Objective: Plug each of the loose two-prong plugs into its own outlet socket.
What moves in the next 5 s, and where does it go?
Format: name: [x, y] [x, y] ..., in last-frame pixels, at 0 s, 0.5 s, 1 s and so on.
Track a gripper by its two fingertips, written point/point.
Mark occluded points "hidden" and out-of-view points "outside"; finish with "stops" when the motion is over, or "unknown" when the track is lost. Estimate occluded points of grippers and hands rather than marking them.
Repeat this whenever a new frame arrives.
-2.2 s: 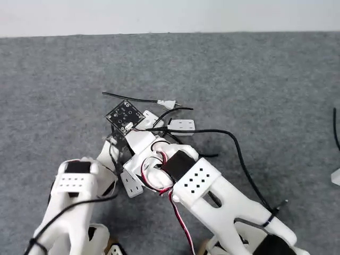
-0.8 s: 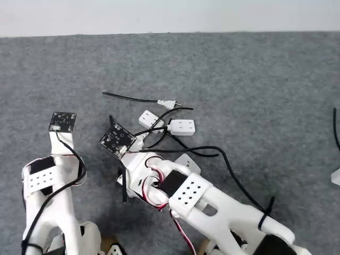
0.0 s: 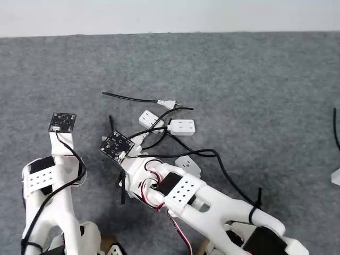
white outlet socket with cord: [129, 174] [129, 173] [132, 171] [135, 169] [208, 148] [276, 159] [316, 170] stops
white two-prong plug with cord: [125, 178] [121, 177] [119, 180] [122, 176] [198, 155] [267, 156] [307, 159] [307, 156] [302, 154] [297, 153] [297, 153]
left gripper: [66, 173]/[81, 173] [66, 172]/[81, 173] [61, 171]/[75, 170] [54, 169]/[70, 167] [74, 159]/[91, 157] [119, 155]/[137, 153] [160, 158]/[184, 157] [180, 166]/[209, 165] [175, 164]/[200, 162] [172, 165]/[190, 161] [174, 165]/[192, 163]
right gripper: [124, 179]/[134, 171] [124, 178]/[134, 169] [127, 177]/[137, 168] [130, 174]/[140, 165] [202, 151]/[213, 148] [270, 158]/[281, 159] [309, 168]/[321, 170] [312, 168]/[324, 170] [310, 167]/[322, 169] stops

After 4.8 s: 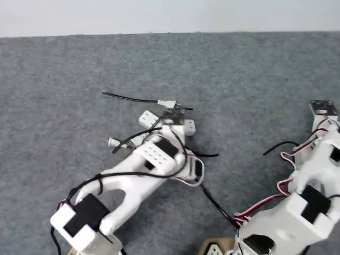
white two-prong plug with cord: [297, 153] [297, 153] [297, 153] [295, 154] [295, 154] [295, 154] [295, 154] [295, 154] [295, 154] [295, 154] [290, 155]
white outlet socket with cord: [189, 168] [179, 161] [172, 157] [172, 157] [174, 154] [165, 152] [166, 154] [167, 154] [167, 154] [163, 155] [151, 161]
left gripper: [177, 169]/[195, 165] [170, 159]/[187, 160] [164, 154]/[181, 158] [159, 152]/[177, 161] [168, 147]/[184, 156] [153, 147]/[168, 152] [149, 142]/[166, 150] [154, 149]/[173, 165] [157, 149]/[176, 166] [156, 149]/[170, 160] [139, 156]/[157, 161]
right gripper: [308, 167]/[320, 168] [308, 167]/[320, 168] [308, 167]/[320, 168] [307, 167]/[318, 168] [307, 167]/[318, 168] [307, 167]/[318, 168] [307, 167]/[318, 168] [307, 167]/[318, 168] [307, 167]/[318, 168] [307, 167]/[319, 168] [298, 165]/[310, 165]

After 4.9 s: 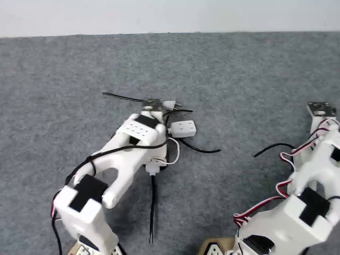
white outlet socket with cord: [311, 171] [306, 172] [301, 173] [295, 175] stops
white two-prong plug with cord: [291, 155] [286, 158] [281, 162] [276, 166] stops
white outlet socket with cord: [152, 161] [149, 160] [147, 160] [144, 159] [144, 159] [144, 159] [144, 159] [145, 159] [148, 159] stops
white two-prong plug with cord: [139, 137] [139, 137] [139, 137] [139, 137] [139, 137] [139, 137] [140, 138] [140, 139] [145, 133] [158, 123] [184, 166]
left gripper: [144, 156]/[162, 161] [118, 158]/[138, 157] [91, 159]/[113, 152] [65, 160]/[89, 148] [60, 160]/[81, 147] [57, 160]/[75, 147] stops
right gripper: [304, 167]/[316, 168] [273, 155]/[286, 153] [242, 143]/[256, 138] [210, 131]/[225, 122] [177, 127]/[193, 122] [154, 124]/[170, 122] [155, 123]/[168, 122] [157, 120]/[166, 119] [158, 113]/[165, 112] [167, 106]/[173, 105] [176, 133]/[183, 131]

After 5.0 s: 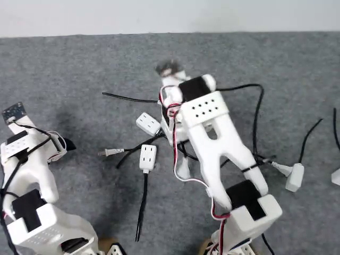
white two-prong plug with cord: [184, 166] [190, 167] [192, 167] [192, 167] [191, 168] [189, 161] [175, 156] [159, 151] [142, 146] [145, 149] [143, 147]
left gripper: [57, 160]/[75, 147] [57, 160]/[75, 147] [57, 160]/[75, 147] [57, 160]/[75, 147] [57, 160]/[75, 147] [61, 160]/[78, 152] [72, 159]/[84, 159] [84, 159]/[92, 167] [97, 158]/[99, 174] stops
right gripper: [176, 133]/[183, 131] [183, 135]/[190, 133] [184, 142]/[195, 140] [184, 148]/[195, 146] [184, 153]/[194, 151] [184, 147]/[191, 146] [172, 148]/[179, 145] [157, 150]/[164, 147] [142, 153]/[149, 149] [143, 152]/[150, 148] [145, 149]/[152, 144]

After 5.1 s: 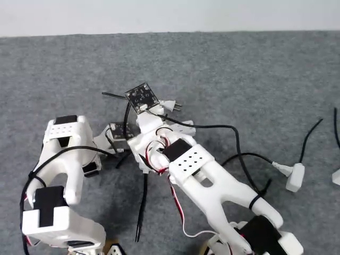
white two-prong plug with cord: [142, 147] [151, 143] [149, 150] [184, 166] [188, 166] [189, 166] [189, 166] [189, 166] [186, 158] [159, 150] [148, 151]
left gripper: [95, 157]/[97, 173] [89, 157]/[99, 168] [89, 157]/[99, 168] [89, 157]/[99, 168] [88, 158]/[97, 168] [88, 158]/[97, 168] [88, 158]/[97, 168] [88, 158]/[97, 168] [87, 159]/[98, 165] [92, 160]/[101, 170] [103, 164]/[105, 180]
right gripper: [146, 148]/[152, 143] [153, 146]/[160, 141] [150, 151]/[157, 147] [178, 151]/[187, 147] [181, 155]/[193, 150] [182, 158]/[195, 152] [182, 159]/[195, 155] [184, 159]/[192, 155] [182, 153]/[190, 150] [156, 152]/[163, 147] [145, 154]/[151, 149]

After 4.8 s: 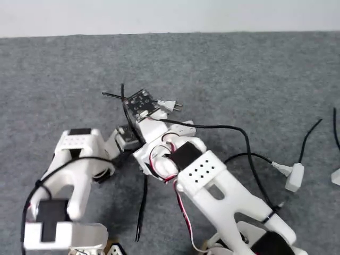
white outlet socket with cord: [148, 159] [148, 159] [148, 159] [148, 159] [148, 159] [149, 162] [148, 164] [149, 162] [219, 159] [290, 157] hidden
white two-prong plug with cord: [148, 151] hidden hidden hidden [151, 151] hidden [147, 156] [147, 153] [220, 148] [292, 143] hidden
left gripper: [101, 161]/[104, 178] [106, 168]/[107, 183] [105, 167]/[108, 180] [103, 166]/[110, 178] [102, 166]/[110, 176] [100, 166]/[109, 176] [88, 165]/[99, 172] [74, 159]/[88, 163] [72, 158]/[86, 161] stops
right gripper: [146, 153]/[152, 148] [143, 155]/[150, 150] [145, 154]/[152, 149] [147, 152]/[154, 148] [149, 151]/[156, 147] [147, 155]/[154, 151] [143, 160]/[153, 155] [142, 161]/[154, 155] [213, 155]/[225, 154] [284, 149]/[296, 152] outside

